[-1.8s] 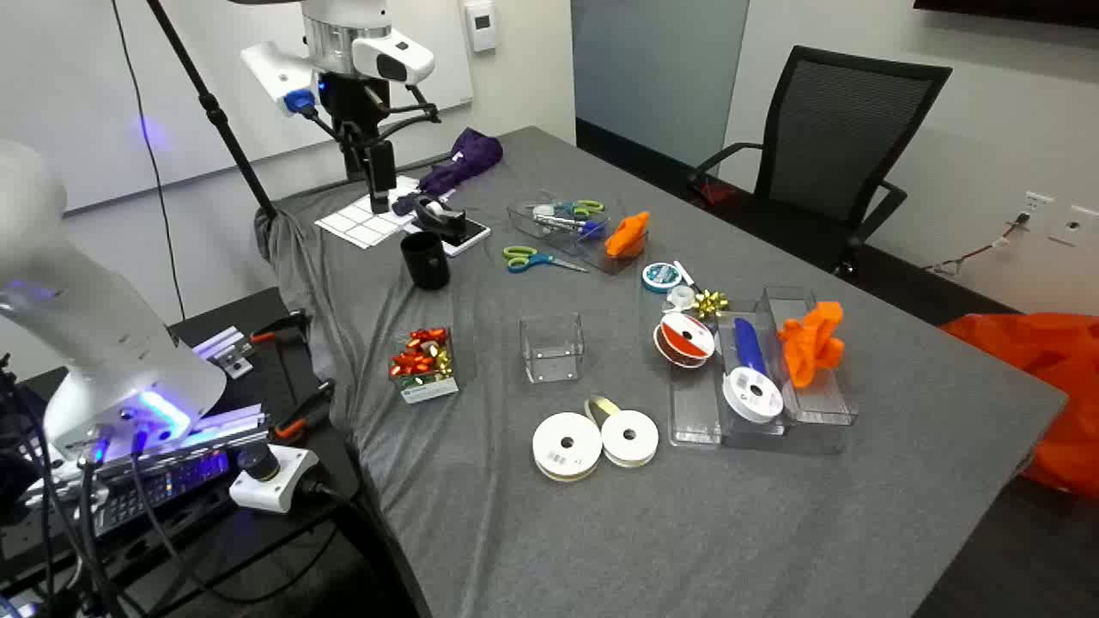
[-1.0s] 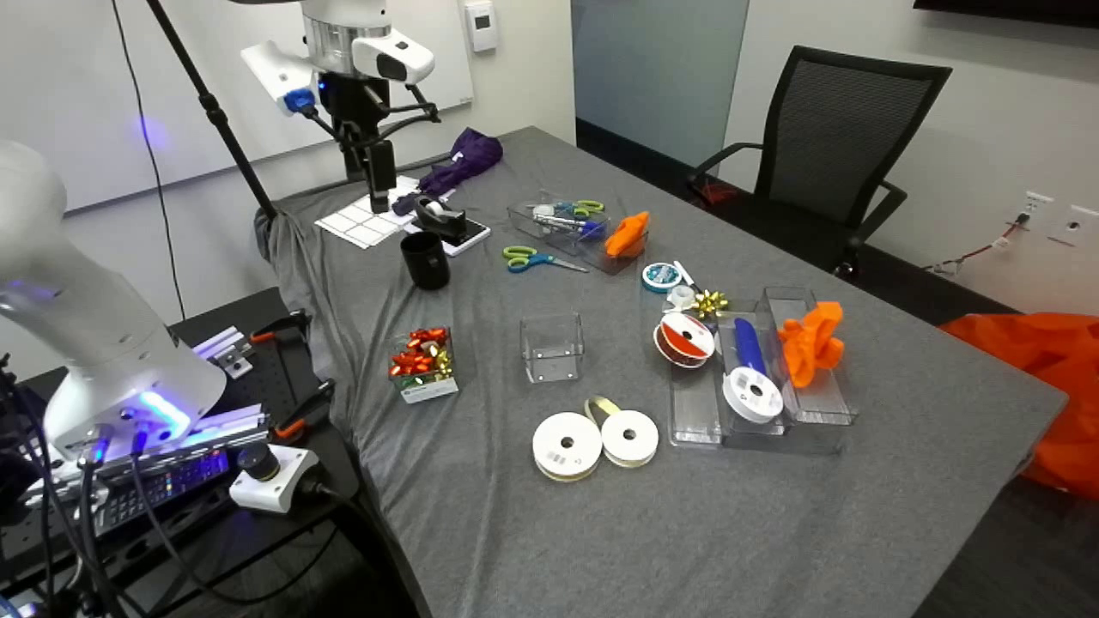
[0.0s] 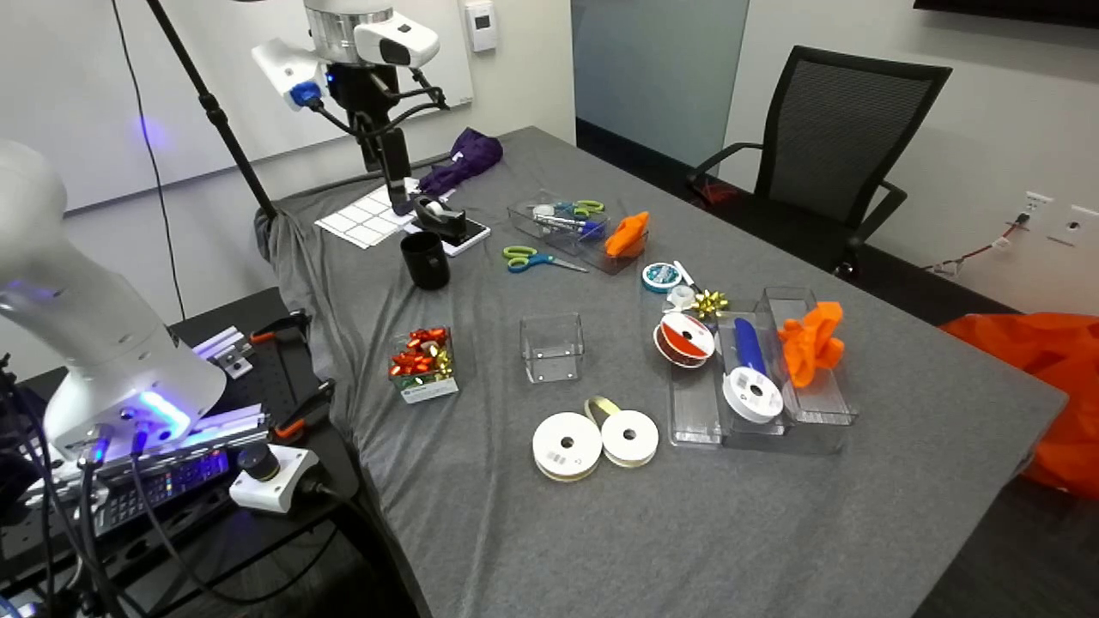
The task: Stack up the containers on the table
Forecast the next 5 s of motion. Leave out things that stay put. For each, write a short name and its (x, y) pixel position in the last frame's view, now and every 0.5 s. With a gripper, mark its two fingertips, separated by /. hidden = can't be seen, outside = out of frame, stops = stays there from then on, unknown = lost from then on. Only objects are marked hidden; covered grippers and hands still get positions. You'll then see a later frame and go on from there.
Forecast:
clear container with gift bows: (424, 366) (424, 366) (424, 366) (424, 366) (424, 366) (424, 366) (424, 366) (424, 366) (425, 366) (430, 359) (438, 322)
gripper: (401, 199)/(377, 171) (404, 201)/(381, 174) (410, 239)/(394, 212) (436, 290)/(420, 266) (450, 346)/(433, 318) (443, 374)/(430, 340) (448, 380)/(436, 344) (457, 389)/(444, 354) (458, 387)/(450, 369) (457, 371)/(456, 368) (461, 331)/(460, 329)

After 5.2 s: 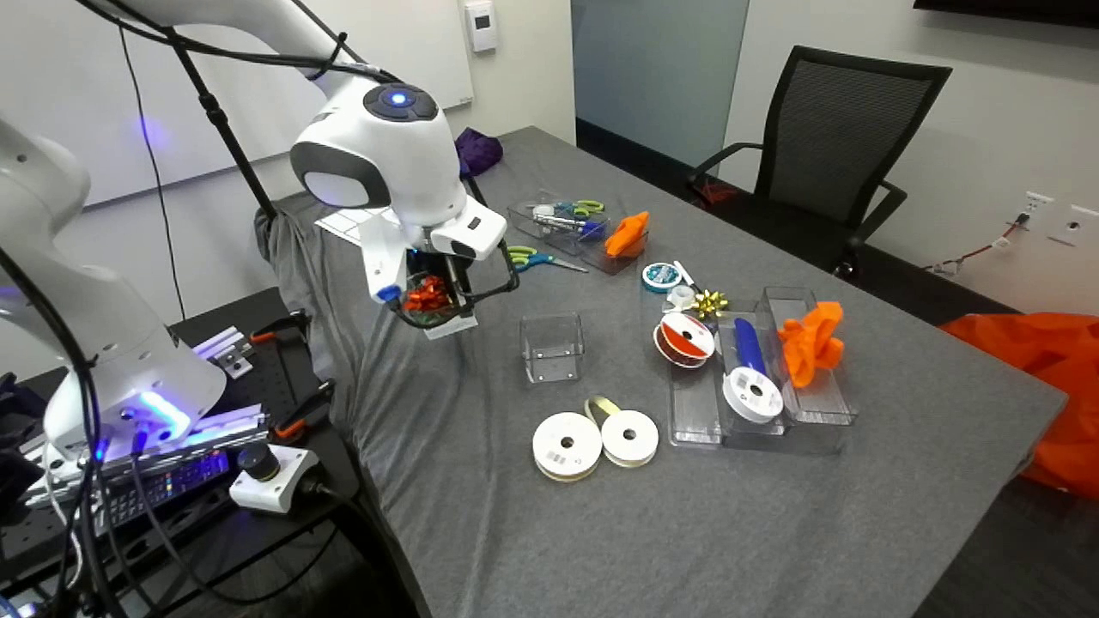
clear container with gift bows: (441, 304) (472, 260) (479, 255) (500, 268) (527, 287) (541, 305) (547, 315) (551, 321) (555, 316) (556, 324) (557, 334)
gripper: (467, 316)/(466, 314) (496, 278)/(496, 276) (506, 271)/(506, 269) (517, 276)/(517, 274) (553, 303)/(552, 300) (567, 322)/(567, 320) (574, 331)/(573, 329) (572, 333)/(571, 331) (572, 327)/(572, 324) (582, 338)/(581, 335) (585, 348)/(584, 346)

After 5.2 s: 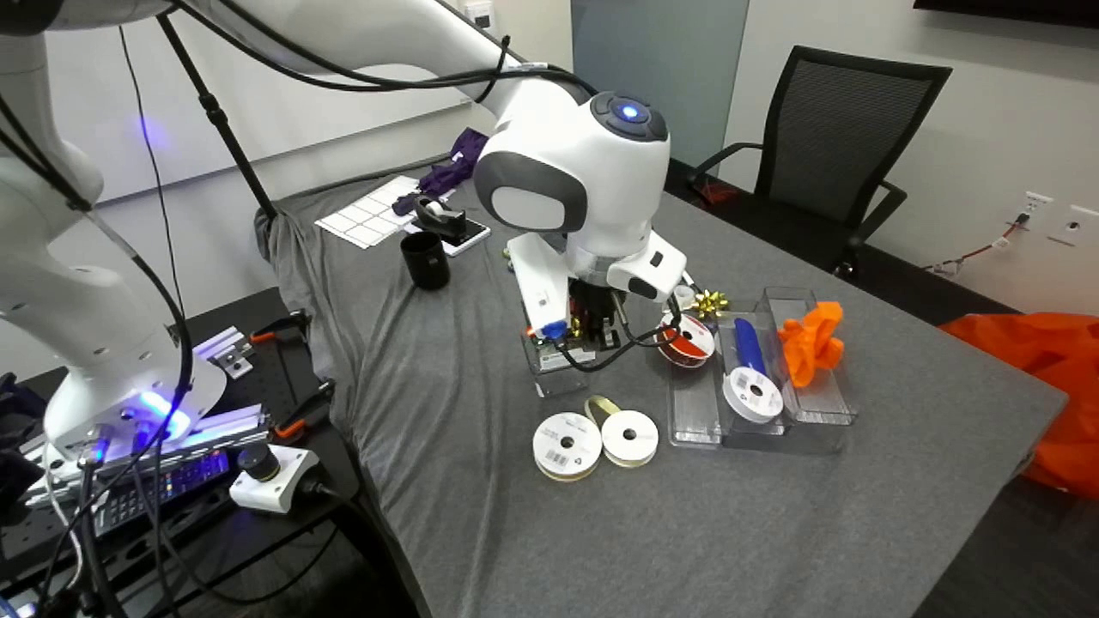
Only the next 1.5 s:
gripper: (589, 350)/(588, 347) (593, 359)/(592, 356) (595, 367)/(588, 349) (604, 355)/(588, 316)

